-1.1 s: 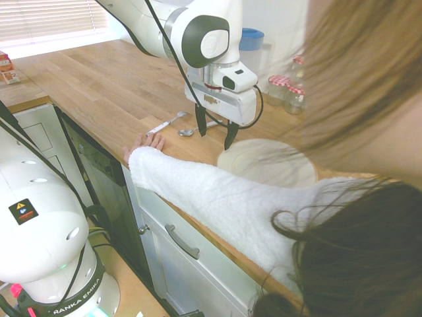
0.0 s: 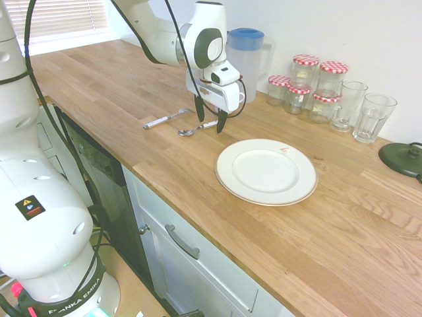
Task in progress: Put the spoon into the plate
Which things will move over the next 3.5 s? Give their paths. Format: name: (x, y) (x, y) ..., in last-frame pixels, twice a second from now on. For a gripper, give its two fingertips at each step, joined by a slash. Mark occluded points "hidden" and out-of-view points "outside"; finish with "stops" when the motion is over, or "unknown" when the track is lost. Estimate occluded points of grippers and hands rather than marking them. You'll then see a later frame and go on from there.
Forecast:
spoon with white handle: (199, 128) (199, 128) (199, 128) (200, 128) (203, 128) (215, 124) (239, 135) (256, 164)
robot gripper: (201, 122)/(218, 133) (203, 123)/(216, 132) (205, 124)/(214, 130) (208, 125)/(213, 129) (211, 125)/(215, 128) (224, 120)/(228, 123) (248, 131)/(253, 135) (266, 159)/(270, 163)

